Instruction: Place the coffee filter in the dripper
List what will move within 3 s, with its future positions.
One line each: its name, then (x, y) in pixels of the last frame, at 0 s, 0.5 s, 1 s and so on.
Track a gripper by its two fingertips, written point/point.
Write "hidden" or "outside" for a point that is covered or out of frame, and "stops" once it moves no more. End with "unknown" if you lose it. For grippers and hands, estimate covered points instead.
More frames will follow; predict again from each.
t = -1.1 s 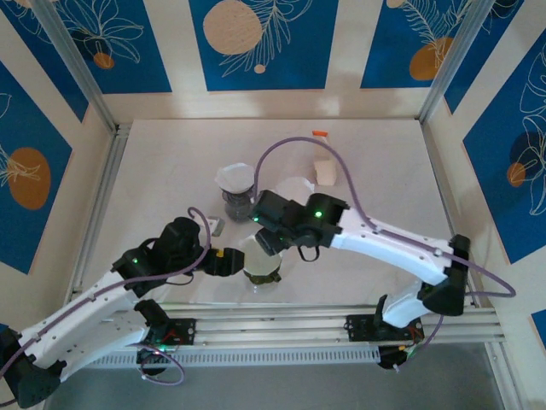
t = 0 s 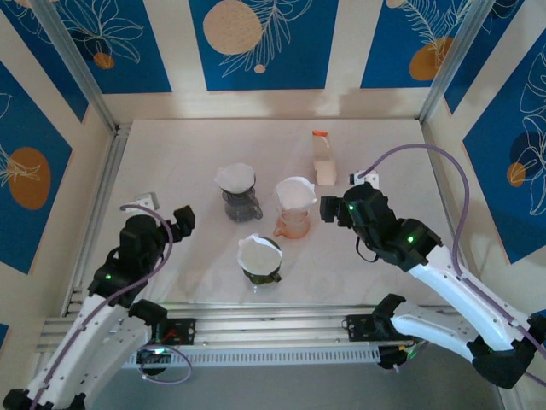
robot's left gripper: (155, 215)/(186, 208) (150, 202)/(182, 195) (146, 198)/(176, 194) (150, 197)/(181, 193) (155, 199)/(185, 197) stops
robot's right gripper: (329, 199)/(364, 198) (334, 196)/(368, 200) (335, 194)/(367, 199) (336, 190)/(368, 197) (350, 186)/(381, 191) (352, 196)/(381, 199) (346, 188)/(374, 188)

